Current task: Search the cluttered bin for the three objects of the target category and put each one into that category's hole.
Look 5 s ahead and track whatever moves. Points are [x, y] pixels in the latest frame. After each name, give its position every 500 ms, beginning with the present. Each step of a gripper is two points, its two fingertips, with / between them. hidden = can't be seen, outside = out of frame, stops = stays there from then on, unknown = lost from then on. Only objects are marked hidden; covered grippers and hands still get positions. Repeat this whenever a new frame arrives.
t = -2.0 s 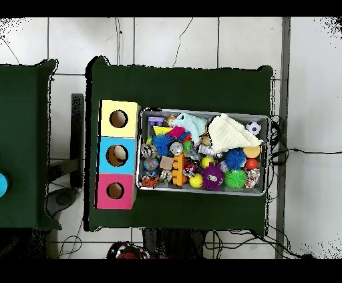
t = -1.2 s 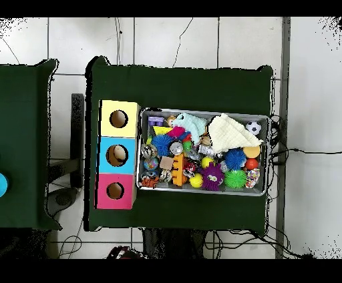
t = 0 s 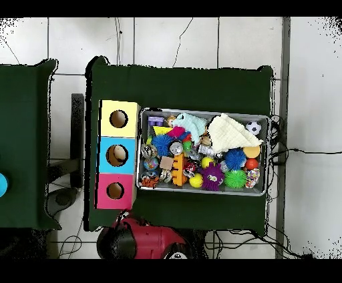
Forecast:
gripper: [134, 211]/[144, 216] [140, 208]/[149, 213] [144, 195]/[153, 200] [144, 188]/[153, 193] [145, 186]/[154, 192] [145, 181]/[153, 187] [145, 174]/[154, 181] [143, 173]/[152, 179] [138, 177]/[147, 183] [138, 175]/[147, 181] [141, 170]/[150, 176]

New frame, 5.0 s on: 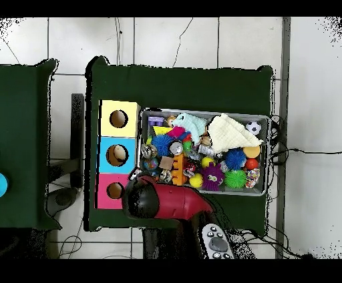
gripper: [141, 170]/[150, 176] [139, 171]/[148, 177] [141, 175]/[151, 180] [163, 168]/[171, 175] [169, 166]/[177, 173] [159, 165]/[168, 171] [156, 162]/[164, 168] [152, 165]/[160, 171] [142, 167]/[151, 173] [140, 170]/[149, 175] [143, 174]/[152, 180]

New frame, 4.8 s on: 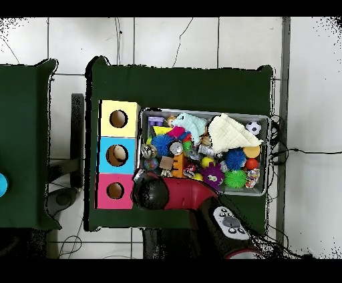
round blue container: [0, 185] [0, 185] [0, 185] [0, 185] [0, 185] [0, 185] [0, 185] [0, 185] [0, 185] [0, 179] [0, 171]
gripper: [142, 173]/[151, 178] [143, 174]/[152, 180] [138, 176]/[147, 181] [147, 179]/[157, 184] [163, 181]/[172, 186] [159, 186]/[168, 190] [151, 206]/[160, 210] [148, 219]/[157, 224] [146, 221]/[154, 226] [142, 212]/[150, 217] [140, 209]/[148, 214]

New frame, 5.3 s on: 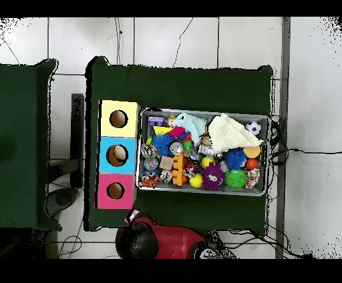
gripper: [139, 209]/[147, 215] [138, 209]/[147, 215] [136, 210]/[145, 215] [135, 209]/[144, 215] [135, 210]/[144, 215] [139, 207]/[147, 212] [140, 196]/[149, 201] [142, 186]/[151, 192] [144, 182]/[153, 187] [144, 185]/[152, 190] [143, 186]/[152, 190]

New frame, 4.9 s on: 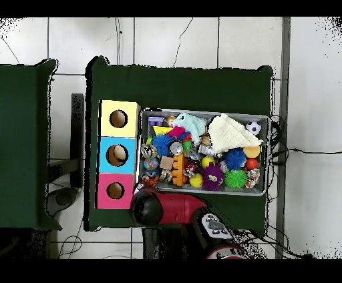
gripper: [143, 186]/[152, 190] [143, 186]/[152, 190] [144, 185]/[152, 190] [144, 186]/[152, 190] [144, 186]/[152, 190] [144, 186]/[152, 190] [144, 186]/[152, 190] [145, 186]/[152, 190] [148, 189]/[149, 189] [148, 193]/[148, 193] [147, 184]/[154, 187]

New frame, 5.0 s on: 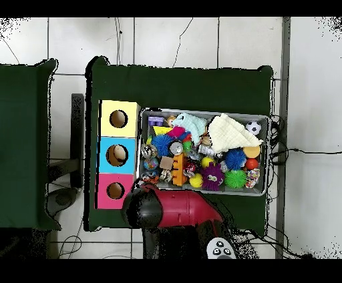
gripper: [147, 184]/[154, 187] [146, 180]/[156, 186] [146, 173]/[156, 178] [147, 161]/[156, 166] [147, 150]/[156, 155] [148, 150]/[158, 155] [159, 154]/[169, 159] [164, 164]/[173, 168] [159, 176]/[169, 180] [155, 182]/[164, 186] [152, 181]/[161, 185]

